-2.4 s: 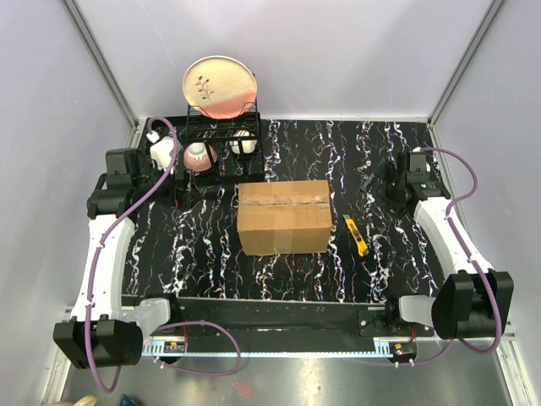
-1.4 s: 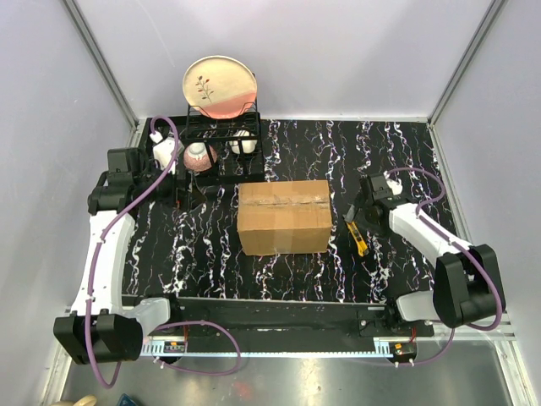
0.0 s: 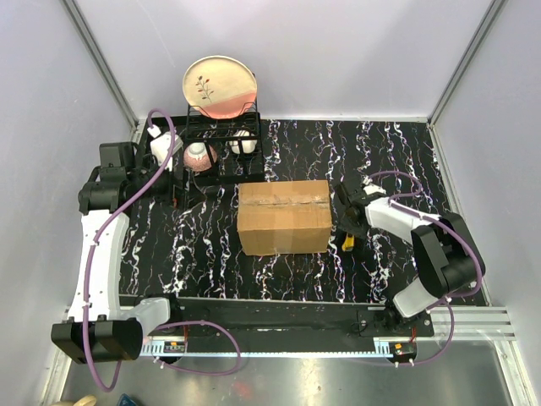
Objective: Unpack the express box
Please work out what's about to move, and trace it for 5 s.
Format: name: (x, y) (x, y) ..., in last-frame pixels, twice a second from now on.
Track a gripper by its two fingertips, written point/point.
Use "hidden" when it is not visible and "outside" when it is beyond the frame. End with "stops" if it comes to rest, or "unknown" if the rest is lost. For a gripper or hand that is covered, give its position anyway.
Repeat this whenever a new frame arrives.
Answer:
yellow utility knife: (350, 231) (350, 232) (342, 191) (297, 200) (272, 213) (271, 214) (271, 214) (271, 214) (273, 214) (274, 212) (276, 209)
robot's left gripper: (183, 185)/(206, 197) (183, 185)/(206, 197) (185, 187)/(207, 198) (194, 186)/(212, 200) (203, 192)/(215, 213) (226, 189)/(231, 216) (257, 190)/(252, 218) (266, 193)/(258, 215) (267, 195)/(258, 215) (267, 202)/(263, 208) (266, 200)/(263, 205)
robot's right gripper: (347, 230)/(356, 234) (348, 234)/(352, 236) (348, 190)/(353, 191) (279, 209)/(283, 206) (272, 213)/(276, 209) (269, 212)/(277, 203) (306, 189)/(320, 181) (305, 194)/(318, 188) (309, 194)/(322, 188) (308, 195)/(322, 188) (308, 203)/(323, 197)

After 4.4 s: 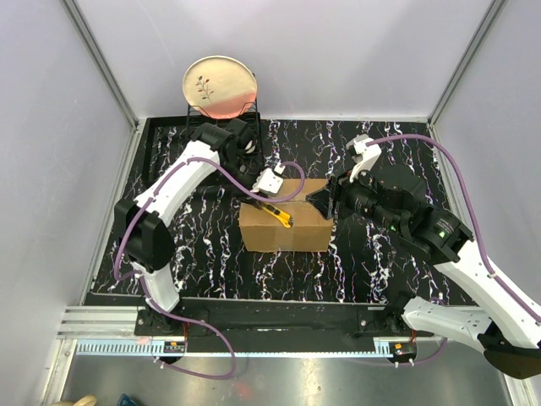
yellow utility knife: (274, 212) (276, 209) (280, 181) (281, 164) (282, 167) (284, 169) (287, 164) (291, 157) (292, 160) (294, 163) (302, 163)
robot's left gripper: (267, 202)/(263, 209) (267, 201)/(264, 206) (267, 178)/(267, 185) (263, 166)/(267, 172) (263, 169)/(267, 175) (270, 171)/(274, 177) (270, 171)/(274, 176) (269, 168)/(273, 173) (274, 169)/(278, 174) (273, 169)/(277, 175) (246, 173)/(264, 202)
robot's right gripper: (308, 195)/(322, 188) (309, 201)/(323, 195) (301, 189)/(320, 186) (275, 174)/(290, 174) (280, 159)/(292, 160) (275, 158)/(282, 160) (276, 159)/(280, 160) (275, 164)/(281, 166) (273, 161)/(278, 163) (274, 162)/(275, 162) (297, 156)/(299, 156)

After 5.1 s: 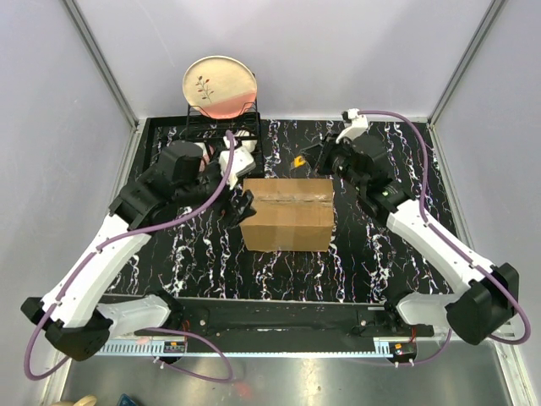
brown cardboard box: (287, 215) (287, 215) (287, 216) (289, 223) (298, 227) (302, 230) stops
yellow utility knife: (308, 157) hidden hidden hidden hidden hidden hidden (289, 178) stops
robot's left gripper: (239, 182)/(257, 211) (230, 208)/(247, 230) (234, 207)/(251, 228) (239, 206)/(255, 227) (247, 201)/(262, 220) (250, 183)/(265, 202) (250, 186)/(267, 201) stops
robot's right gripper: (304, 150)/(307, 150) (319, 138)/(321, 138) (314, 166)/(316, 166) (320, 180)/(322, 181) (328, 196)/(330, 196) (334, 195)/(336, 195) (316, 160)/(319, 159) (278, 171)/(280, 170) (277, 177)/(279, 175) (279, 173)/(281, 172) (280, 178)/(281, 177)

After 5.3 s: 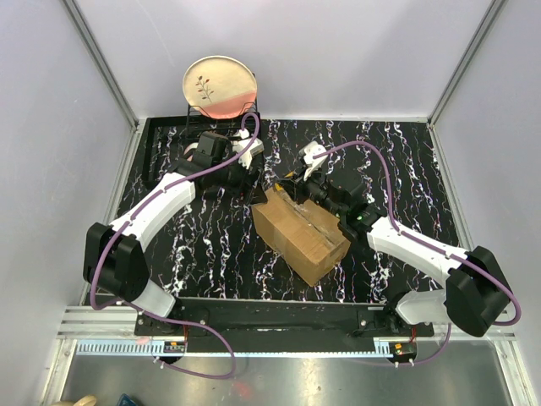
yellow utility knife: (286, 180) (286, 180) (286, 180) (290, 183) (291, 184) (296, 189) (301, 194) (306, 199) (311, 203) (314, 207) (318, 213)
robot's left gripper: (253, 189)/(267, 201) (253, 189)/(267, 200) (253, 189)/(267, 201) (257, 190)/(271, 201) (263, 185)/(277, 196) (270, 189)/(278, 195) (277, 191)/(279, 193) (277, 190)/(279, 192) (277, 189)/(279, 190) stops
robot's right gripper: (280, 178)/(282, 176) (281, 177)/(282, 176) (279, 178)/(281, 177) (285, 181)/(286, 179) (285, 181)/(287, 180) (290, 186)/(292, 185) (296, 191)/(298, 190) (302, 199)/(304, 198) (307, 203)/(309, 202) (310, 206)/(312, 205) (315, 215)/(318, 213)

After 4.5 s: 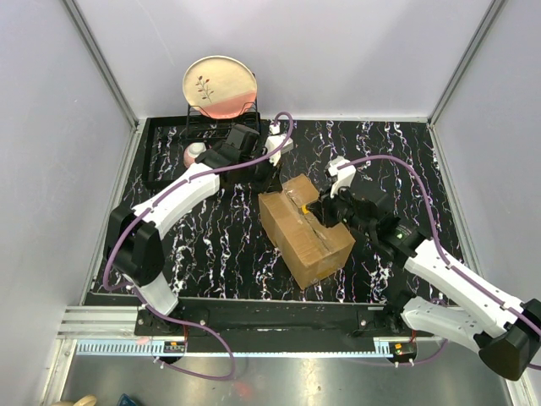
brown cardboard box: (305, 232) (304, 231) (303, 229) (300, 227) (293, 225) (284, 211) (281, 209) (284, 208) (285, 204) stops
yellow utility knife: (314, 207) (319, 214) (321, 219) (320, 223) (319, 230) (329, 232) (344, 213) (348, 196) (341, 202) (327, 205) (314, 205)
robot's left gripper: (278, 187)/(280, 189) (278, 185)/(279, 187) (275, 181)/(277, 183) (274, 180)/(276, 182) (270, 176)/(272, 178) (248, 162)/(250, 164) (241, 163)/(261, 183) (284, 190)/(285, 222) (289, 173)/(287, 206) (290, 169)/(282, 206) (304, 188)/(290, 222)
robot's right gripper: (310, 206)/(312, 205) (315, 215)/(318, 213) (316, 219)/(318, 218) (316, 223)/(318, 222) (315, 239)/(318, 238) (325, 258)/(327, 256) (336, 226)/(339, 225) (340, 204)/(342, 205) (339, 206)/(341, 207) (317, 222)/(318, 221) (312, 221)/(313, 219)

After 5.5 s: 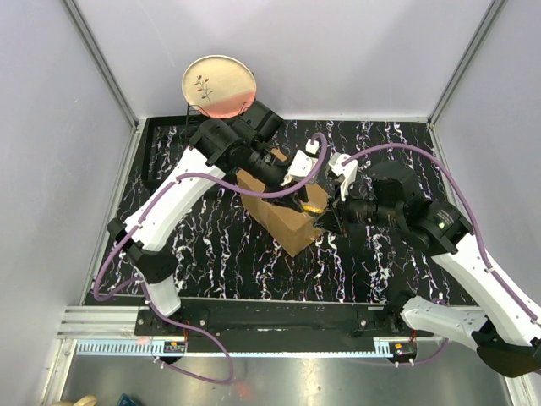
brown cardboard box: (285, 203) (285, 203) (285, 203) (285, 203) (285, 203) (285, 203) (285, 203) (284, 203) (282, 202) (287, 205) (293, 212)
yellow utility knife: (320, 212) (320, 209) (322, 196) (324, 186) (322, 182) (316, 181) (316, 186) (341, 216) (348, 219) (351, 205) (355, 203)
robot's left gripper: (307, 201)/(303, 210) (307, 210)/(307, 210) (302, 207)/(302, 208) (306, 195)/(306, 196) (304, 192)/(304, 193) (303, 193)/(303, 193) (298, 168)/(297, 188) (238, 155)/(251, 168) (234, 158)/(246, 171) (243, 179)/(253, 192) (249, 206)/(254, 218)
robot's right gripper: (314, 221)/(316, 219) (316, 216)/(318, 214) (330, 211)/(346, 191) (314, 200)/(335, 180) (300, 187)/(307, 177) (302, 173)/(306, 168) (308, 175)/(310, 173) (338, 206)/(340, 206) (348, 209)/(351, 211) (350, 196)/(352, 197) (358, 192)/(360, 193)

